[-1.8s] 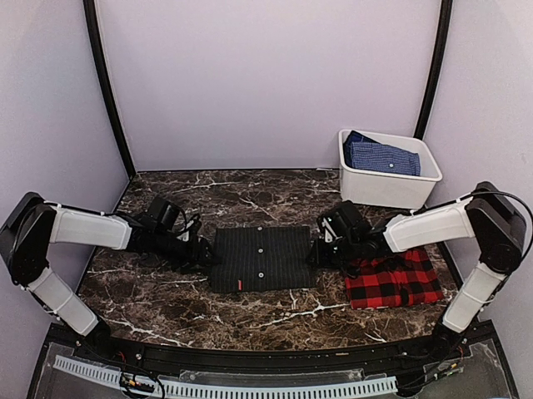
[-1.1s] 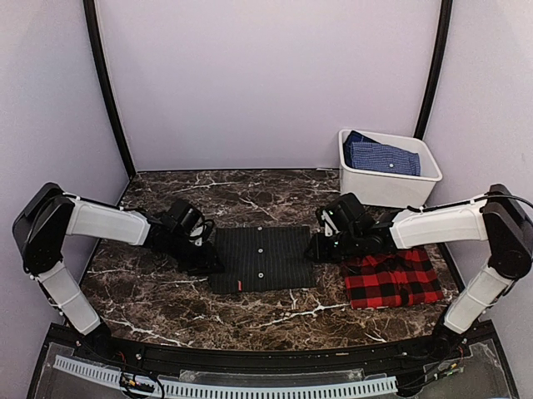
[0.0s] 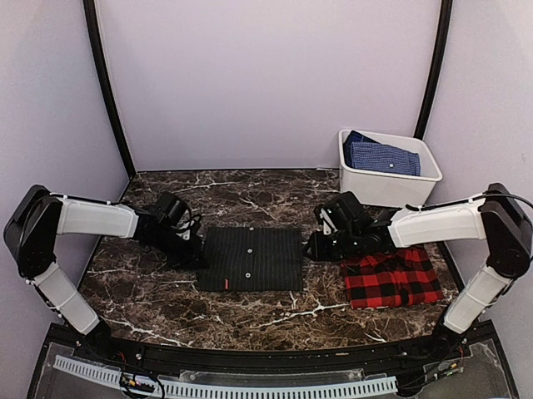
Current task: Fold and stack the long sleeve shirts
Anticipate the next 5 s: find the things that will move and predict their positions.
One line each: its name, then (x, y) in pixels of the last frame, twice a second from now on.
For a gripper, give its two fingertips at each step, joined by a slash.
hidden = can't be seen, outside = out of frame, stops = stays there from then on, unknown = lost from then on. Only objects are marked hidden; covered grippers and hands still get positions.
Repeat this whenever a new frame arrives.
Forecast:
dark pinstriped shirt: (252, 259) (245, 259) (237, 251) (221, 240) (217, 238) (222, 244) (230, 252) (247, 265) stops
robot's left gripper: (207, 267)/(208, 267) (200, 265)/(201, 265) (201, 235)/(202, 234) (229, 196)/(230, 196) (240, 202)/(241, 202) (240, 207)/(241, 206) (261, 225)/(261, 225) (294, 249)/(311, 247) (206, 231)/(224, 223) (187, 262)/(205, 252) (200, 268)/(215, 260)
robot's right gripper: (303, 253)/(312, 253) (288, 257)/(294, 258) (277, 261)/(280, 261) (210, 257)/(212, 258) (207, 260)/(209, 262) (235, 257)/(240, 260) (289, 209)/(301, 214) (327, 212)/(347, 218) (297, 240)/(317, 241) (286, 254)/(305, 254) (282, 258)/(298, 258)

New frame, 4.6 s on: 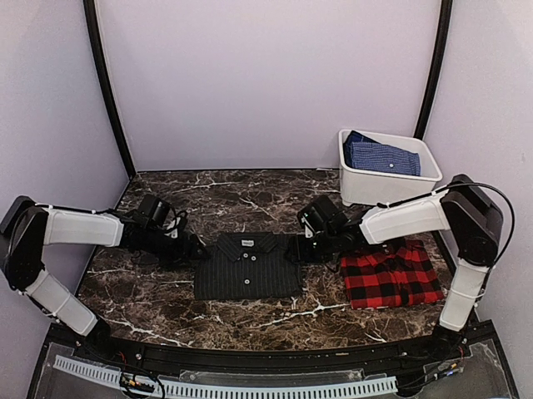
robot's left gripper: (191, 265)/(209, 256) (206, 268)/(216, 263) (210, 244)/(211, 243) (193, 265)/(210, 260) (197, 258)/(206, 255) (201, 257)/(207, 256) (204, 256)/(206, 256) (205, 250)/(206, 250) (204, 257)/(206, 256) (194, 256)/(204, 254) (191, 238)/(202, 235)
robot's right gripper: (286, 256)/(304, 256) (279, 259)/(292, 259) (275, 253)/(275, 253) (289, 260)/(298, 259) (285, 245)/(296, 244) (279, 255)/(289, 254) (281, 256)/(283, 256) (284, 241)/(284, 241) (293, 248)/(293, 248) (292, 250)/(302, 249) (275, 235)/(287, 234)

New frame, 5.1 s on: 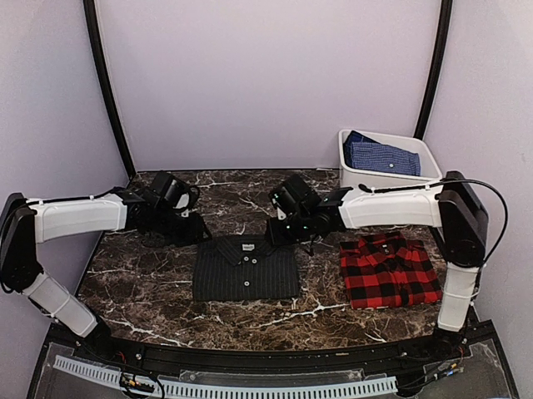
dark pinstriped shirt: (247, 268) (247, 268) (235, 266) (209, 263) (201, 264) (202, 264) (193, 262) (179, 259) (174, 259) stops
robot's left gripper: (201, 240)/(212, 238) (218, 272)/(226, 269) (210, 273)/(217, 270) (177, 265)/(184, 262) (179, 253)/(187, 250) (233, 264)/(241, 263) (240, 264)/(248, 263) (212, 258)/(220, 256) (209, 251)/(224, 250) (205, 229)/(226, 224) (189, 218)/(213, 212)
robot's right gripper: (266, 238)/(278, 236) (255, 259)/(267, 257) (245, 264)/(256, 262) (212, 260)/(222, 260) (211, 245)/(227, 244) (273, 214)/(304, 214) (314, 223)/(346, 226) (323, 241)/(356, 241) (338, 261)/(362, 260) (342, 272)/(358, 270) (347, 267)/(347, 267)

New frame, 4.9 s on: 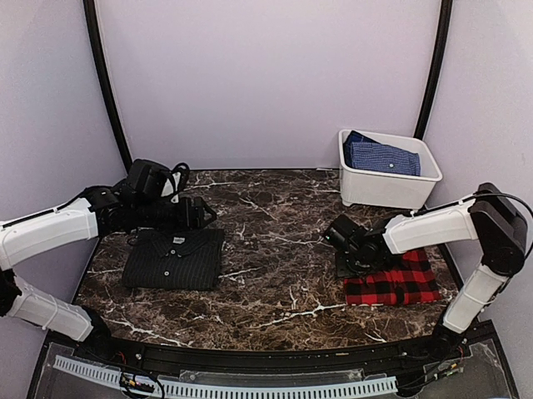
dark pinstriped shirt: (174, 259) (174, 259) (174, 259) (174, 259) (174, 259) (174, 259) (183, 260) (192, 260) (200, 259) (204, 257) (204, 254)
red and black plaid shirt: (387, 271) (356, 268) (321, 259) (306, 256) stops
robot's left gripper: (193, 222)/(216, 216) (181, 217)/(205, 212) (177, 220)/(201, 215) (176, 223)/(200, 218) (161, 223)/(185, 215) (156, 227)/(181, 219) (154, 228)/(179, 220) (159, 234)/(183, 226) (152, 250)/(177, 242) (151, 270)/(174, 261) (167, 265)/(172, 262)
robot's right gripper: (346, 269)/(352, 268) (321, 265)/(321, 265) (278, 256)/(279, 256) (259, 251)/(267, 252) (226, 240)/(244, 242) (211, 255)/(227, 256) (209, 262)/(217, 263) (225, 264)/(225, 264) (245, 255)/(251, 255) (241, 255)/(252, 254) (236, 258)/(243, 257)

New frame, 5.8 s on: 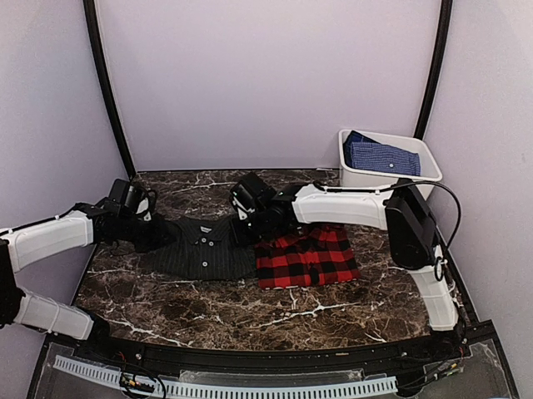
dark pinstriped shirt: (203, 250) (246, 247) (289, 243) (307, 244) (307, 249) (307, 249) (307, 249) (307, 249) (314, 249) (337, 252) (360, 255)
red and black plaid shirt: (306, 256) (306, 256) (306, 256) (306, 256) (306, 256) (306, 256) (306, 256) (306, 256) (312, 257) (336, 260) (359, 263)
robot's left gripper: (174, 240)/(175, 239) (212, 225)/(213, 224) (266, 235)/(268, 234) (273, 235)/(274, 235) (255, 259)/(269, 254) (242, 244)/(264, 238) (215, 239)/(239, 230) (189, 228)/(213, 216) (185, 230)/(210, 219) (189, 234)/(214, 224) (191, 234)/(215, 224)
robot's right gripper: (235, 241)/(236, 241) (269, 212)/(270, 212) (330, 224)/(330, 224) (341, 225)/(342, 225) (346, 238)/(359, 238) (337, 221)/(358, 222) (263, 232)/(290, 229) (217, 242)/(243, 240) (221, 248)/(247, 248) (252, 242)/(278, 245) (281, 242)/(307, 246)

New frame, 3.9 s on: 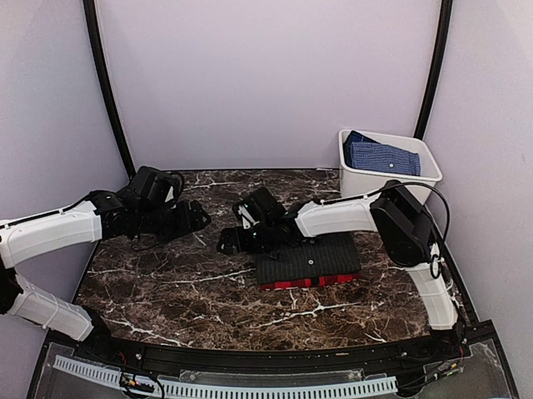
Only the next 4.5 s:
dark pinstriped shirt: (307, 249) (331, 252) (354, 255) (376, 258) (392, 261) stops
red and black plaid shirt: (306, 256) (329, 259) (353, 262) (375, 265) (391, 268) stops
robot's left gripper: (185, 230)/(210, 219) (188, 233)/(213, 223) (191, 234)/(215, 224) (191, 234)/(216, 224) (192, 235)/(216, 225) (194, 235)/(218, 225) (196, 227)/(220, 218) (185, 196)/(208, 189) (179, 186)/(201, 180) (178, 184)/(201, 178)
robot's right gripper: (219, 249)/(245, 248) (242, 243)/(269, 245) (276, 241)/(302, 245) (301, 244)/(327, 248) (315, 249)/(340, 251) (319, 250)/(345, 252) (301, 223)/(327, 223) (319, 173)/(342, 178) (353, 153)/(375, 161) (353, 154)/(377, 162)

